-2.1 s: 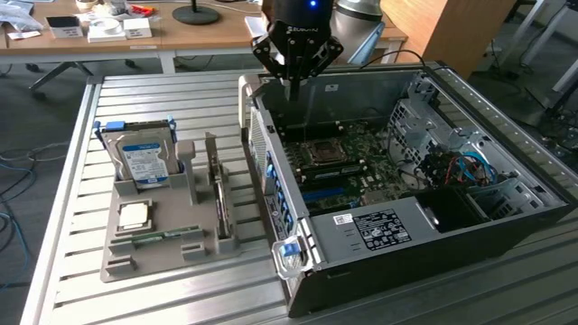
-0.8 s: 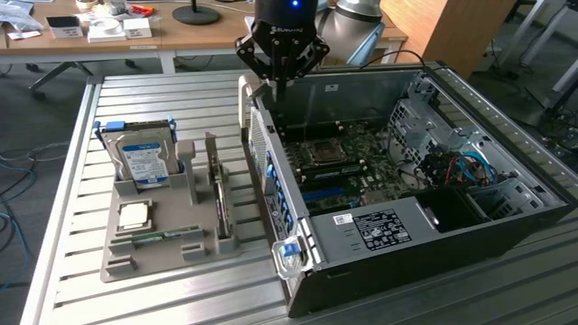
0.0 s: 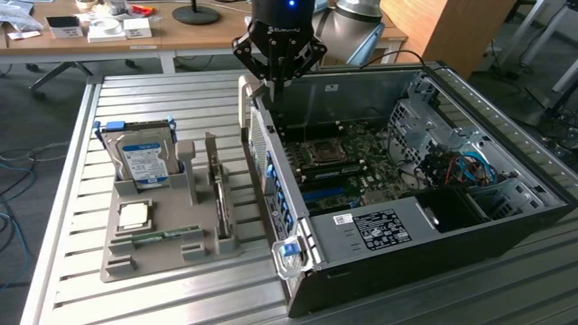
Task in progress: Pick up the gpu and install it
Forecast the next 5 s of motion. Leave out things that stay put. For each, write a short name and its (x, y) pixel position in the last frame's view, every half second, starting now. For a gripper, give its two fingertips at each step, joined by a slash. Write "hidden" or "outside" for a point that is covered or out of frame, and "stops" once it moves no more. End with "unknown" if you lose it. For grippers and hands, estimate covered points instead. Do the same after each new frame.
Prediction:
gripper: (276, 98)/(275, 98) (276, 98)/(275, 98) (275, 98)/(275, 98) (272, 98)/(271, 98) (268, 98)/(268, 98) (265, 99)/(265, 99) stops

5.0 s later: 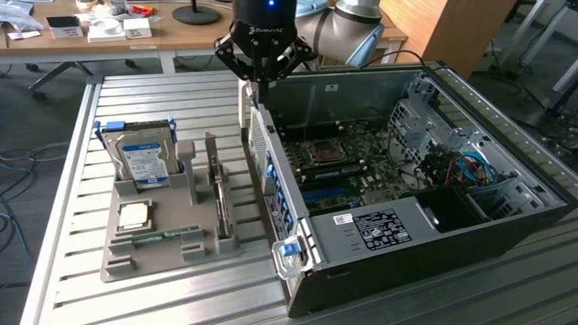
gripper: (262, 99)/(261, 99) (261, 99)/(260, 99) (258, 100)/(257, 100) (251, 100)/(250, 100) (244, 101)/(243, 101) (238, 102)/(237, 102) (231, 103)/(231, 103) (225, 103)/(225, 103) (224, 104)/(223, 104) (222, 104)/(222, 104) (219, 104)/(219, 104)

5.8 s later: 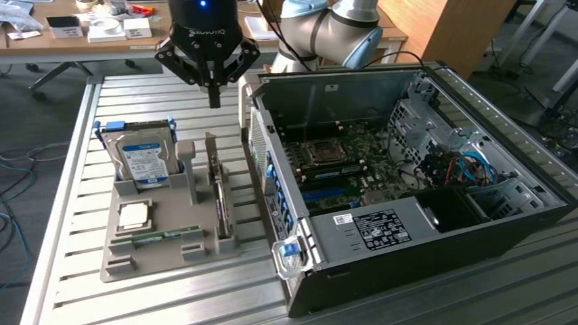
gripper: (215, 104)/(215, 105) (215, 104)/(214, 105) (215, 105)/(214, 105) (213, 105)/(213, 105) (211, 106)/(211, 106) (211, 109)/(211, 109) (212, 114)/(212, 114) (213, 120)/(213, 120) (214, 127)/(214, 127) stops

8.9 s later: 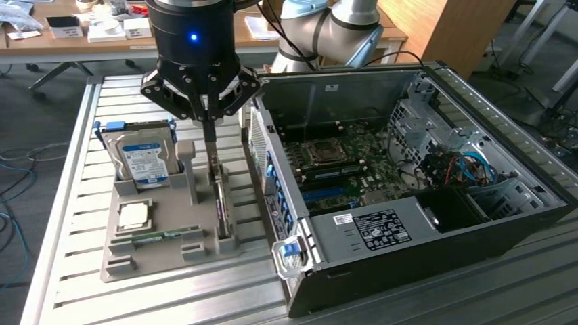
gripper: (211, 138)/(211, 138) (211, 138)/(210, 138) (220, 137)/(201, 139) (225, 136)/(196, 139) (225, 140)/(196, 142) (226, 144)/(197, 147) (226, 147)/(198, 150) (226, 151)/(199, 153) stops

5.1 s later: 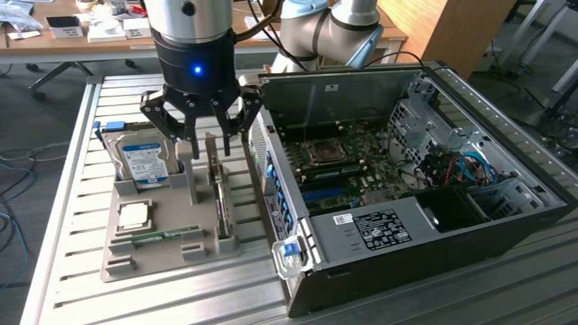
gripper: (226, 152)/(199, 155) (226, 154)/(199, 156) (227, 158)/(200, 161) (227, 162)/(201, 165) (227, 166)/(201, 169) (228, 168)/(202, 171) (228, 171)/(202, 174) (228, 175)/(203, 178) stops

